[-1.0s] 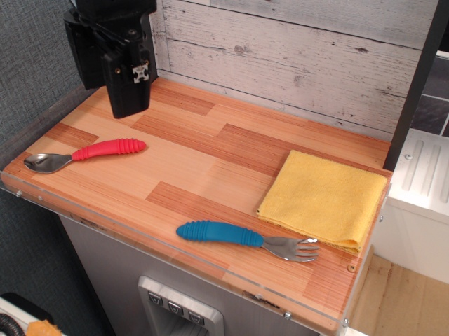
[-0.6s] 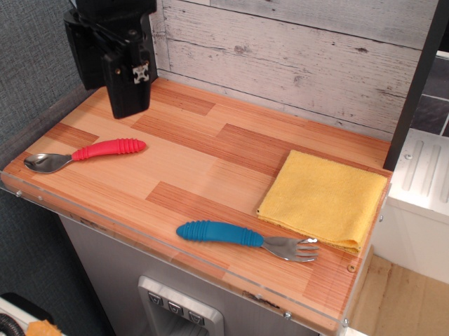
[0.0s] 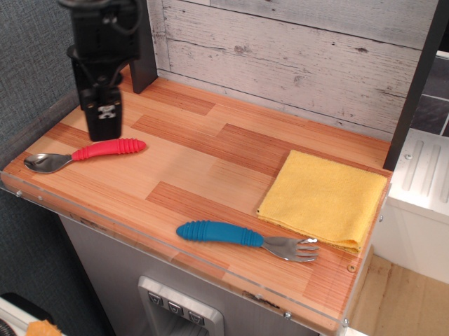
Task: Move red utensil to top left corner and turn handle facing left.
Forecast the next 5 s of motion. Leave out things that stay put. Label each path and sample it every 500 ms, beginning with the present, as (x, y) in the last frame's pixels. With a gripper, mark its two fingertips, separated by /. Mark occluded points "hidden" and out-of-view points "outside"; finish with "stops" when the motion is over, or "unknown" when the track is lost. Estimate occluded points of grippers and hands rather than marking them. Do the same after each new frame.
red-handled spoon: (84, 155) (84, 155) (84, 155) (84, 154) (85, 153) (85, 153) (67, 144) (64, 130) (82, 125) (107, 115) (128, 100)
black robot gripper: (106, 138)/(98, 107) (95, 145)/(95, 115) (93, 152)/(96, 123) (96, 162)/(97, 138) (96, 159)/(97, 146) (97, 158)/(97, 146) (84, 147)/(80, 136) (80, 124)/(71, 117) (67, 118)/(96, 116) (91, 116)/(113, 105) (112, 106)/(127, 89)

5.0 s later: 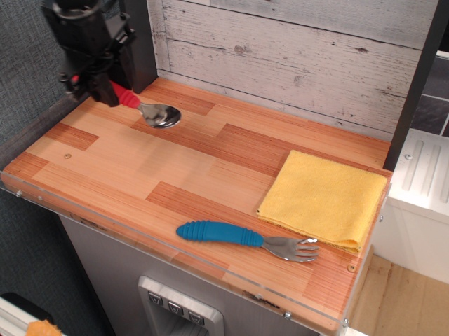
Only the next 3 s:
red-handled spoon: (128, 100) (157, 99) (182, 108) (187, 109) stops
black robot gripper: (112, 106)/(127, 89) (143, 104)/(156, 89) (169, 112)/(181, 98) (171, 115)/(183, 100) (163, 120)/(183, 96) (145, 98)/(175, 77) (110, 90)/(154, 76)

